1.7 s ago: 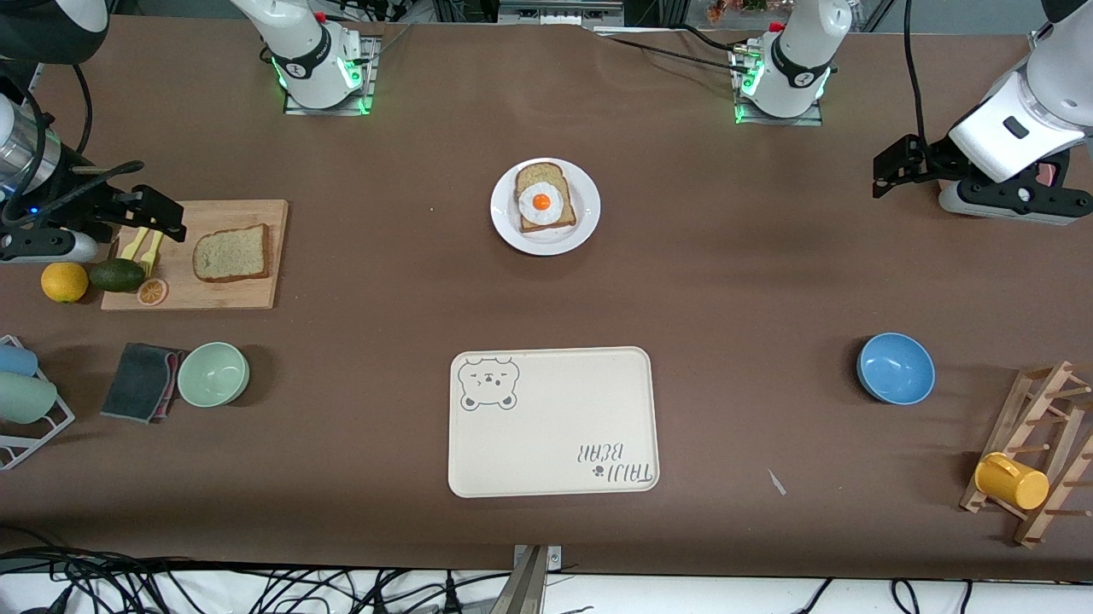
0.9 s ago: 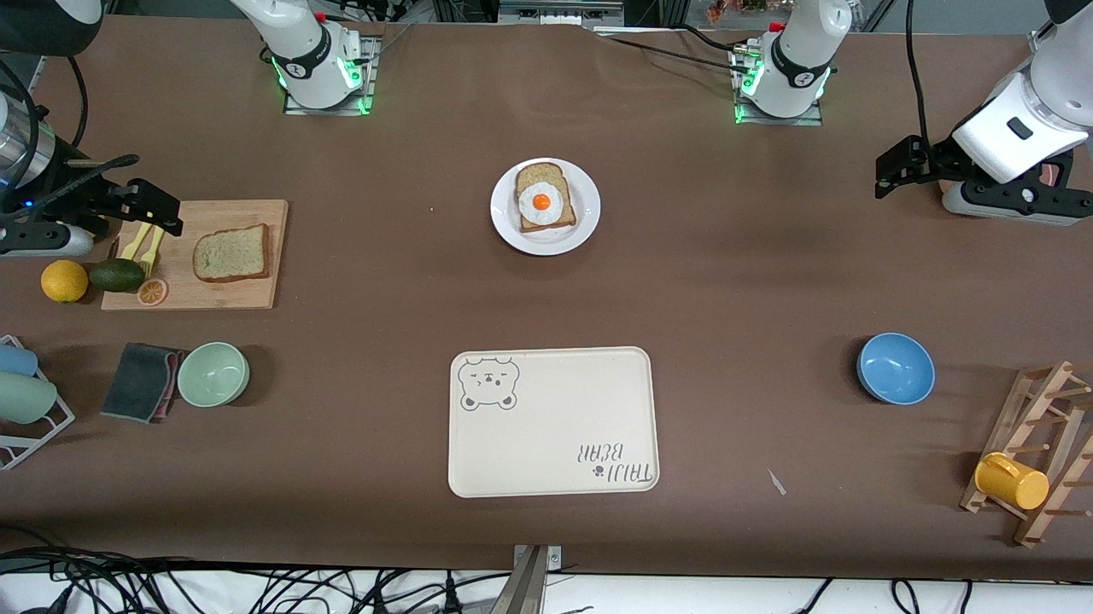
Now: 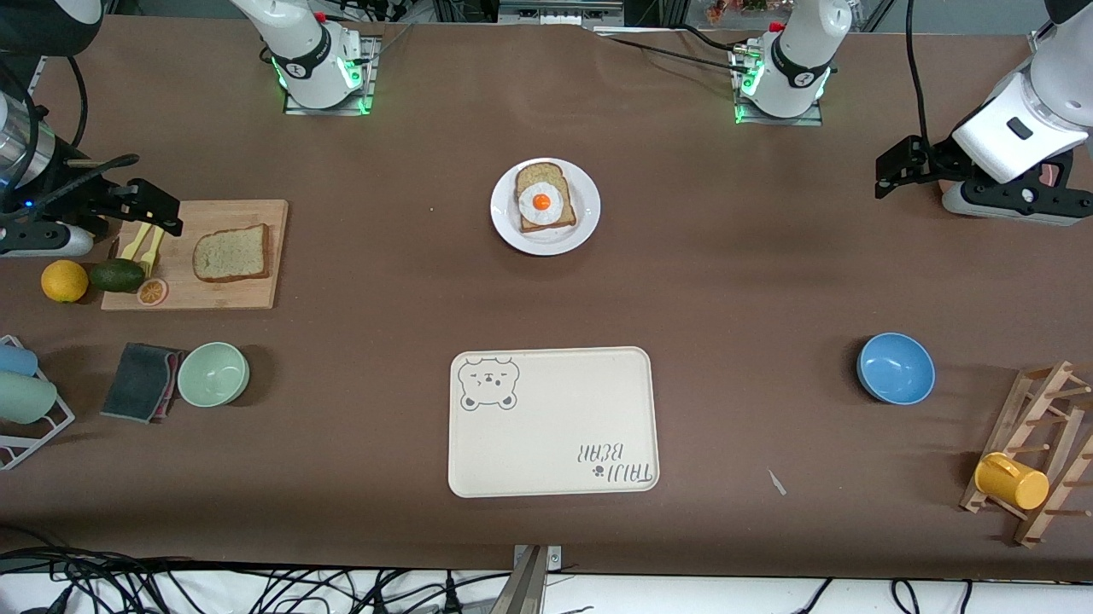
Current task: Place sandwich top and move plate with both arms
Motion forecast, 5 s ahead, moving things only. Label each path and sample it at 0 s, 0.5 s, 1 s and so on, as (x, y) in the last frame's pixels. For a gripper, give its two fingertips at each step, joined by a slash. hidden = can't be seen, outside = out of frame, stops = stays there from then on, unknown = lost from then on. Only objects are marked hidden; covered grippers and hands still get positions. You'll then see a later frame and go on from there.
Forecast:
robot's right gripper: (109, 231)/(177, 230) (107, 230)/(175, 230) (106, 230)/(174, 230) (105, 230)/(174, 230) (131, 232)/(195, 231) (197, 256)/(250, 256) (218, 248)/(266, 248) (226, 250)/(266, 250) (230, 253)/(266, 253) stops

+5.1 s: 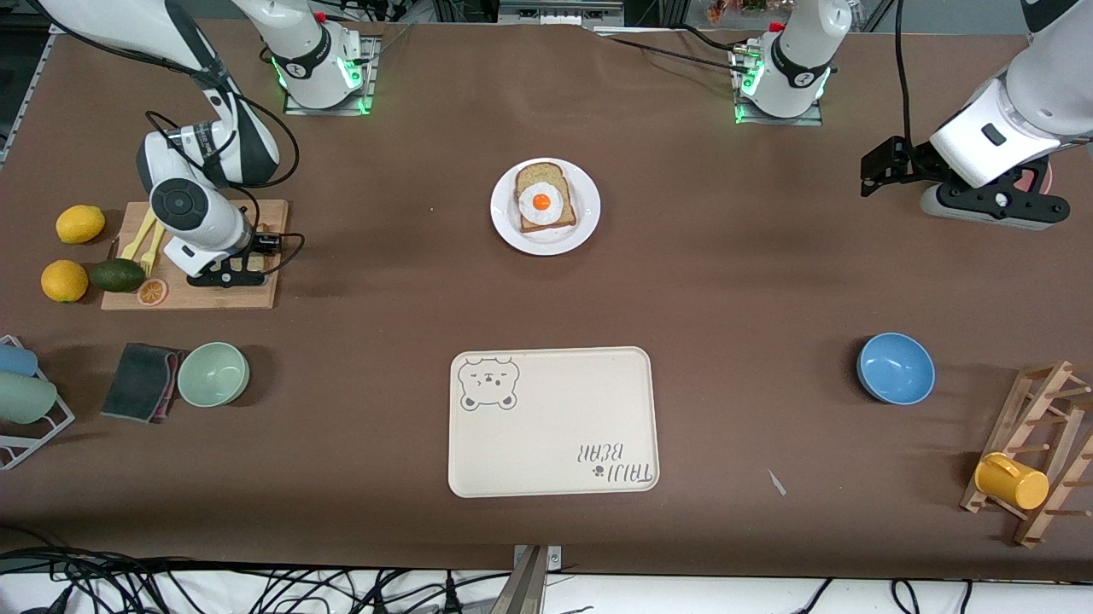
plain bread slice: (232, 254) (233, 258) (235, 263) (238, 268) (307, 271) (413, 235) (485, 185) (523, 166) (529, 176) (535, 186) (539, 192)
robot's right gripper: (238, 251)/(270, 251) (244, 251)/(262, 251) (253, 247)/(256, 247) (250, 248)/(253, 247) (331, 246)/(334, 246) (432, 218)/(434, 217) (514, 140)/(517, 139) (534, 147)/(536, 146) (543, 159)/(544, 158) (544, 161)/(545, 160) (546, 166)/(557, 155)

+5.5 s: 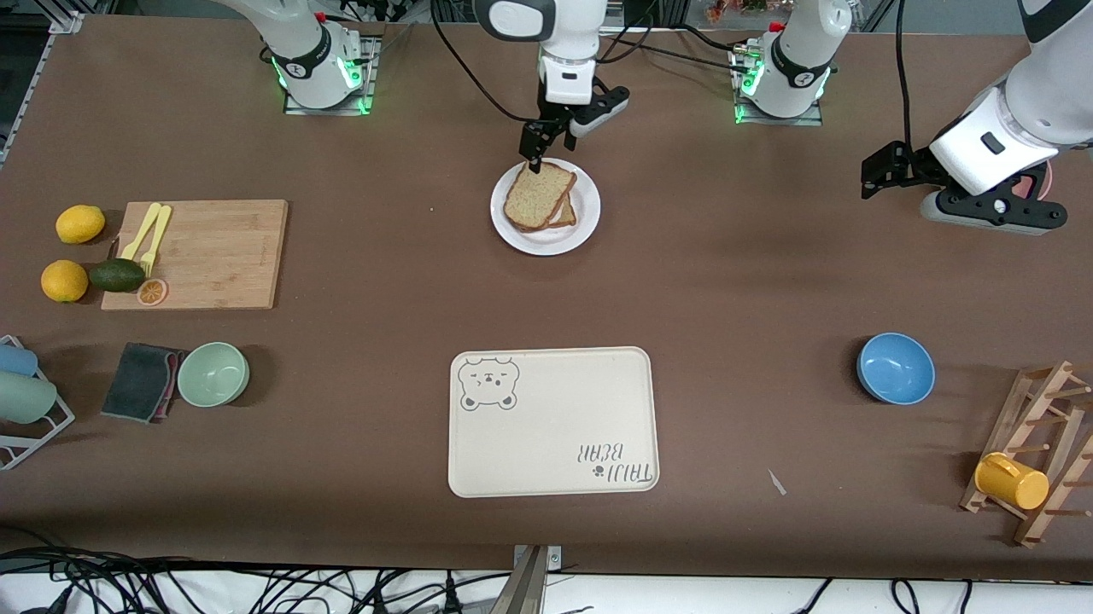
robot's left gripper: (864, 193)/(930, 203) (853, 186)/(917, 197) (809, 170)/(863, 186) (745, 183)/(790, 203) (676, 229)/(704, 254) (636, 232)/(658, 256) (597, 221)/(620, 241) (585, 225)/(599, 242) (583, 218)/(593, 232) (577, 214)/(583, 222) (579, 218)/(580, 219)
robot's right gripper: (536, 169)/(568, 148) (475, 180)/(523, 160) (378, 208)/(434, 190) (266, 207)/(329, 200) (181, 210)/(246, 212) (143, 195)/(209, 202) (124, 195)/(189, 202) (134, 206)/(200, 211) (147, 207)/(213, 210) stops

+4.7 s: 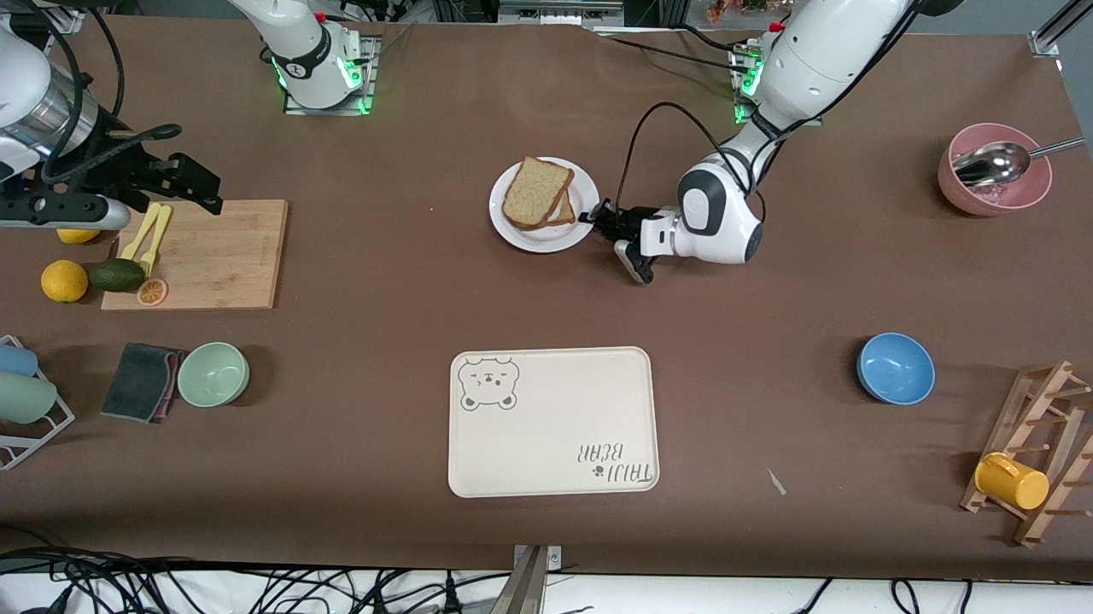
plain bread slice: (538, 193) (537, 195) (529, 209) (521, 251) (539, 315) (566, 373) (567, 394) (559, 402) stops
white round plate: (545, 205) (544, 206) (538, 219) (531, 260) (550, 323) (578, 379) (581, 399) (571, 406) stops
bread slice with fried egg: (543, 196) (543, 198) (536, 211) (528, 251) (545, 312) (571, 367) (572, 387) (564, 395) stops
robot's left gripper: (579, 218)/(580, 219) (579, 218)/(580, 219) (575, 229)/(576, 230) (568, 261)/(570, 262) (602, 327)/(603, 328) (626, 376)/(627, 376) (623, 390)/(624, 390) (613, 397)/(614, 397) (610, 398)/(611, 398) (605, 395)/(608, 396) (608, 396)/(617, 397)
robot's right gripper: (149, 206)/(216, 208) (141, 206)/(208, 208) (142, 211)/(209, 214) (143, 211)/(210, 214) (148, 211)/(215, 213) (159, 212)/(227, 213) (150, 214)/(219, 216) (130, 215)/(198, 220) (123, 216)/(190, 222) (113, 217)/(179, 225) (106, 218)/(173, 225)

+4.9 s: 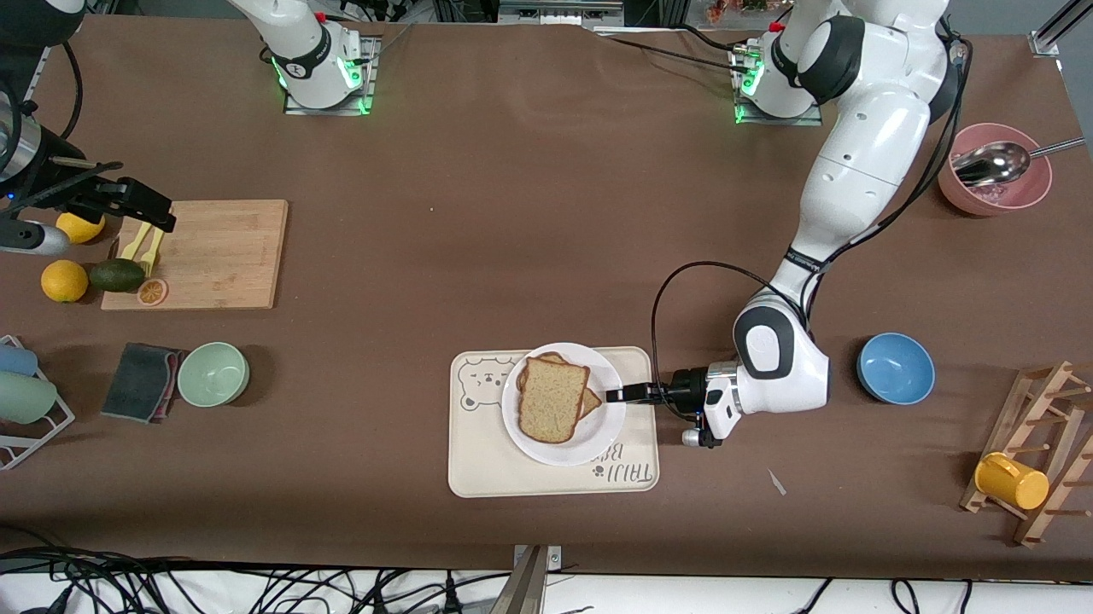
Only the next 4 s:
robot's left gripper: (606, 395)/(615, 397) (613, 400)/(623, 401) (630, 386)/(643, 389) (674, 365)/(690, 371) (739, 334)/(765, 345) (785, 261)/(847, 280) (858, 219)/(928, 230) (871, 205)/(941, 213) (881, 207)/(950, 213)

